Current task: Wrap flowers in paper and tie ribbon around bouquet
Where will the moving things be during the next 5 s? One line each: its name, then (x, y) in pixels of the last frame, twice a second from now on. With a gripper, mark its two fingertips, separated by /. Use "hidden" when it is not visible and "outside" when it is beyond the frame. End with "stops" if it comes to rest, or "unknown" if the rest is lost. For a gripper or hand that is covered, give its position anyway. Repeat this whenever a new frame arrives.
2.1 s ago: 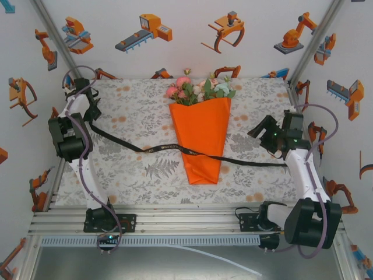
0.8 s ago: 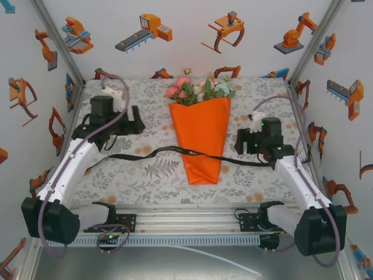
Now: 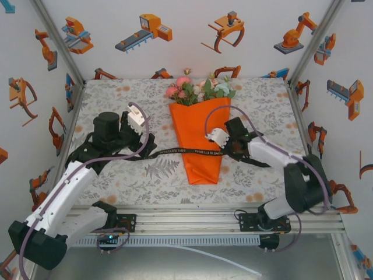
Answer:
black printed ribbon: (188, 153) (187, 156) (187, 158) (187, 161) (188, 167) (188, 173) (188, 180) (188, 178) stops
robot's left gripper: (142, 122)/(158, 137) (141, 120)/(159, 132) (159, 139)/(174, 134) (174, 136)/(188, 130) (169, 157)/(181, 154) (163, 172)/(169, 170) (164, 176)/(169, 175) (158, 167)/(172, 165) (168, 144)/(184, 138) (177, 145)/(193, 138) (185, 141)/(187, 140)
robot's right gripper: (227, 152)/(227, 152) (241, 155)/(260, 143) (219, 133)/(237, 137) (217, 143)/(232, 149) (220, 161)/(233, 168) (227, 171)/(239, 178) (240, 175)/(250, 182) (241, 156)/(255, 163) (233, 146)/(251, 155) (221, 141)/(234, 149) (213, 144)/(217, 146)

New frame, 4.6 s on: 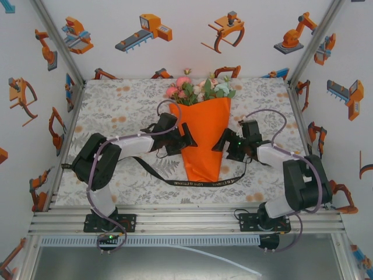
orange-wrapped flower bouquet: (200, 127) (195, 132) (190, 137) (188, 139) (185, 135) stops
black printed ribbon: (188, 175) (188, 175) (188, 175) (188, 175) (188, 174) (188, 172) (187, 171) (187, 170) (186, 167) (186, 154) (184, 144)
robot's left gripper: (180, 144)/(193, 138) (184, 138)/(184, 137) (174, 148)/(174, 148) (166, 156)/(175, 152) (172, 151)/(181, 145) (164, 149)/(177, 141) (132, 144)/(146, 134) (100, 167)/(112, 151) (106, 160)/(115, 149) (111, 134)/(111, 134) (104, 124)/(104, 124)
robot's right gripper: (218, 142)/(230, 150) (211, 140)/(215, 143) (205, 149)/(209, 151) (204, 147)/(214, 151) (203, 133)/(213, 136) (201, 126)/(215, 130) (237, 123)/(251, 132) (251, 148)/(258, 157) (256, 142)/(256, 142) (263, 129)/(263, 129) (255, 119)/(255, 119)

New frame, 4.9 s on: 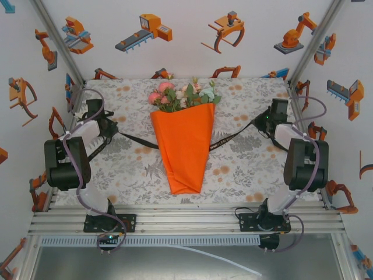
black printed ribbon: (185, 144) (180, 146) (176, 147) (177, 148) (181, 148) (184, 148) (179, 146) (174, 141) (168, 141) (173, 140) (176, 137)
robot's left gripper: (108, 126)/(108, 126) (80, 123)/(80, 123) (70, 127)/(70, 127) (82, 127)/(89, 115) (100, 144)/(111, 133) (93, 151)/(106, 136) (99, 139)/(105, 131) (108, 124)/(108, 124) (123, 121)/(123, 121) (160, 108)/(160, 108) (206, 119)/(213, 136)
robot's right gripper: (260, 117)/(260, 117) (250, 120)/(256, 127) (266, 125)/(274, 135) (265, 138)/(273, 149) (267, 139)/(272, 146) (263, 119)/(263, 119) (238, 112)/(238, 112) (235, 111)/(235, 111) (149, 107)/(161, 106) (192, 96)/(208, 97) (231, 115)/(247, 121)

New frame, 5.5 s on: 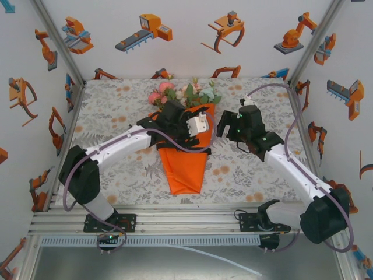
robot's left gripper: (193, 125)/(197, 141) (196, 142)/(197, 153) (198, 146)/(198, 146) (194, 135)/(194, 135) (194, 136)/(194, 136) (193, 137)/(193, 137) (190, 132)/(192, 138) (175, 138)/(182, 147) (180, 145)/(187, 150) (180, 132)/(192, 143) (189, 137)/(189, 137)
robot's right gripper: (221, 121)/(236, 125) (230, 121)/(244, 126) (231, 122)/(245, 127) (200, 145)/(209, 132) (189, 148)/(191, 136) (186, 145)/(188, 135) (185, 144)/(185, 144) (183, 141)/(183, 141) (183, 139)/(183, 139) (183, 139)/(183, 139) (185, 136)/(185, 134)

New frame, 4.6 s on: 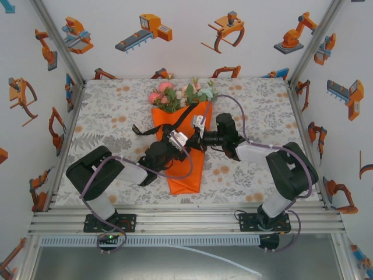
black printed ribbon: (173, 131) (178, 133) (181, 135) (181, 135) (181, 136) (181, 136) (181, 137) (180, 139) (179, 142) stops
robot's left gripper: (181, 131)/(192, 142) (189, 134)/(189, 134) (190, 135)/(190, 135) (189, 136)/(189, 136) (187, 133)/(187, 133) (182, 129)/(187, 131) (165, 128)/(173, 132) (179, 134)/(182, 134) (165, 115)/(176, 115) (169, 114)/(178, 115) (173, 115)/(173, 115)
robot's right gripper: (183, 139)/(183, 139) (185, 134)/(187, 131) (190, 141)/(194, 135) (184, 144)/(190, 139) (181, 140)/(186, 136) (185, 138)/(185, 138) (187, 140)/(187, 140) (188, 143)/(188, 143) (190, 147)/(190, 147) (191, 150)/(191, 150) (192, 145)/(193, 144)

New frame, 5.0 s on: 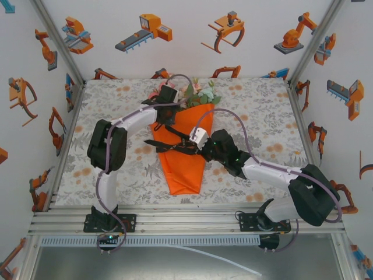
robot's left gripper: (172, 114)/(172, 114) (163, 107)/(169, 108) (143, 128)/(155, 129) (149, 136)/(159, 138) (156, 133)/(165, 138) (162, 139)/(162, 139) (151, 123)/(151, 123) (149, 122)/(149, 122) (151, 125)/(151, 125) (136, 117)/(136, 117) (128, 117)/(128, 117)
robot's right gripper: (192, 145)/(193, 143) (194, 144)/(195, 143) (194, 138)/(194, 138) (194, 137)/(194, 137) (193, 137)/(193, 137) (193, 137)/(193, 137) (197, 138)/(197, 138) (195, 138)/(195, 138) (193, 141)/(196, 137) (196, 133)/(200, 130) (196, 132)/(200, 130)

